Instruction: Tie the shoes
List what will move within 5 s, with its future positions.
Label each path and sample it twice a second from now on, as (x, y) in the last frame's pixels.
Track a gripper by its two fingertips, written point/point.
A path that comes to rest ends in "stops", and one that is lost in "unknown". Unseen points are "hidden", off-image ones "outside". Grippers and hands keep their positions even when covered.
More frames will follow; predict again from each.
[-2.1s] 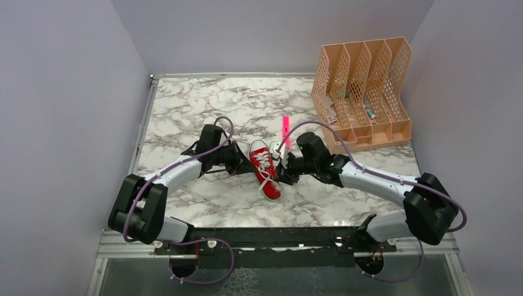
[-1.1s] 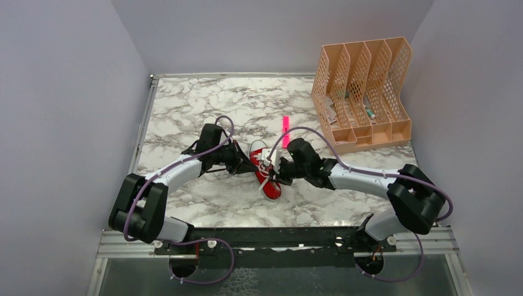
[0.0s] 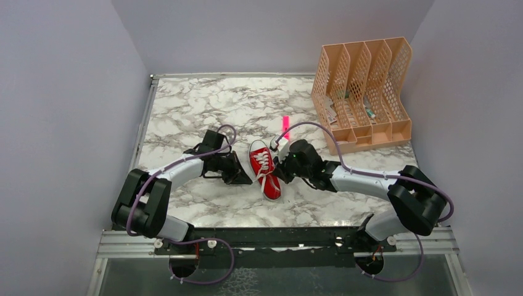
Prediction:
robot's left gripper: (252, 182)/(252, 182) (241, 180)/(253, 173) (253, 161)/(261, 161) (263, 169)/(266, 168) (258, 167)/(265, 167) (264, 161)/(269, 164) (262, 166)/(267, 169) (264, 168)/(265, 169) (269, 165)/(269, 165) stops

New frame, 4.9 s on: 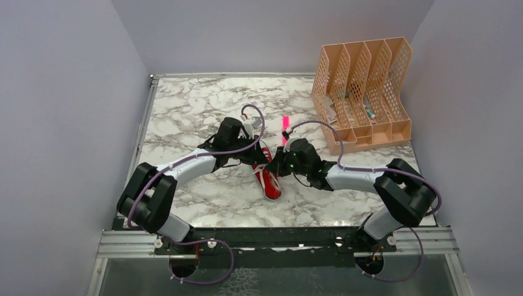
robot's left gripper: (268, 161)/(268, 161) (268, 164)/(269, 164) (259, 142)/(262, 143) (265, 162)/(265, 162) (263, 161)/(265, 162) (263, 162)/(265, 162) (265, 164)/(266, 165) (264, 164)/(264, 164) (263, 163)/(263, 163) (264, 155)/(264, 155) (264, 155)/(264, 155)
robot's right gripper: (267, 166)/(267, 166) (268, 165)/(268, 165) (268, 166)/(268, 166) (267, 165)/(267, 165) (267, 165)/(267, 165) (267, 165)/(267, 165) (268, 165)/(268, 165) (268, 165)/(268, 165) (270, 161)/(279, 160) (272, 152)/(276, 151) (266, 158)/(268, 157)

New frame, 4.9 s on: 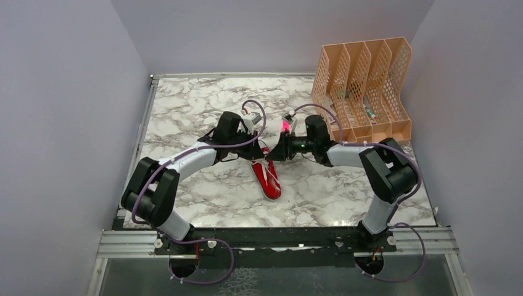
robot's left gripper: (264, 155)/(264, 155) (265, 155)/(265, 155) (262, 156)/(264, 156) (253, 162)/(260, 163) (256, 167)/(256, 167) (254, 186)/(254, 186) (251, 186)/(251, 186) (244, 183)/(250, 182) (242, 175)/(252, 172) (255, 175)/(262, 174) (258, 175)/(258, 175)
robot's right gripper: (266, 158)/(269, 156) (265, 158)/(267, 157) (265, 157)/(265, 157) (265, 157)/(265, 157) (266, 157)/(266, 157) (272, 153)/(272, 153) (279, 151)/(279, 151) (276, 150)/(279, 150) (277, 154)/(287, 150) (272, 163)/(277, 160) (266, 170)/(270, 168)

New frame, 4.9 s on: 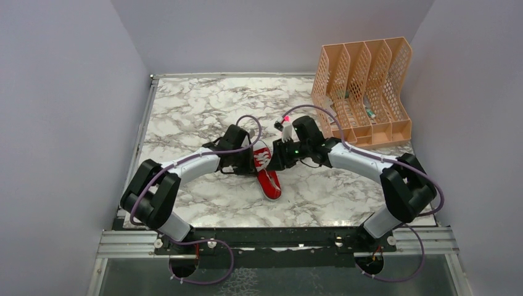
robot's left gripper: (258, 175)/(258, 175) (259, 177)/(259, 177) (258, 181)/(258, 181) (257, 182)/(257, 182) (256, 187)/(256, 187) (254, 194)/(254, 194) (254, 194)/(254, 194) (250, 196)/(257, 194) (241, 180)/(251, 175) (250, 178)/(255, 174) (250, 181)/(254, 178)
robot's right gripper: (267, 169)/(271, 167) (261, 173)/(264, 171) (262, 172)/(266, 170) (262, 173)/(265, 172) (266, 170)/(266, 170) (271, 176)/(271, 176) (278, 182)/(278, 182) (277, 182)/(286, 177) (262, 161)/(268, 157) (261, 164)/(266, 161) (261, 165)/(264, 163)

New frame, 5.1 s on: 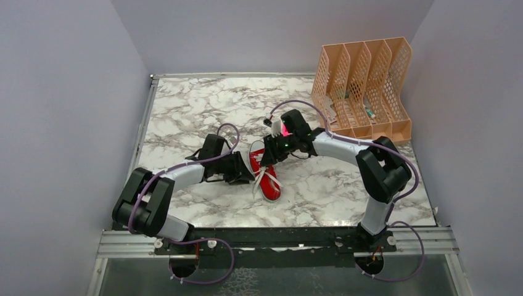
robot's left gripper: (250, 181)/(254, 178) (252, 181)/(252, 181) (248, 184)/(248, 184) (245, 183)/(245, 183) (244, 181)/(244, 181) (224, 178)/(242, 172) (251, 173)/(262, 170) (258, 174)/(258, 174) (251, 187)/(251, 187) (245, 198)/(249, 197) (241, 184)/(249, 180)
robot's right gripper: (260, 165)/(264, 163) (264, 163)/(264, 163) (277, 164)/(277, 164) (280, 157)/(280, 157) (286, 155)/(286, 155) (284, 150)/(297, 148) (278, 162)/(289, 160) (278, 166)/(288, 164) (275, 166)/(286, 165) (268, 161)/(278, 160) (263, 165)/(269, 162)

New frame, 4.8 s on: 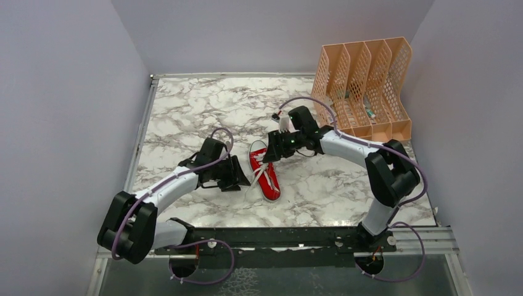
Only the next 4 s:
robot's left gripper: (241, 188)/(250, 184) (246, 179)/(251, 176) (247, 177)/(251, 175) (250, 176)/(250, 176) (248, 177)/(248, 177) (246, 178)/(246, 178) (226, 173)/(246, 164) (212, 97)/(234, 86) (144, 55)/(175, 44)
robot's right gripper: (263, 161)/(271, 159) (264, 165)/(268, 163) (264, 163)/(267, 162) (269, 158)/(269, 158) (285, 156)/(285, 156) (287, 158)/(287, 158) (282, 147)/(300, 145) (320, 129)/(344, 124) (355, 90)/(382, 84)

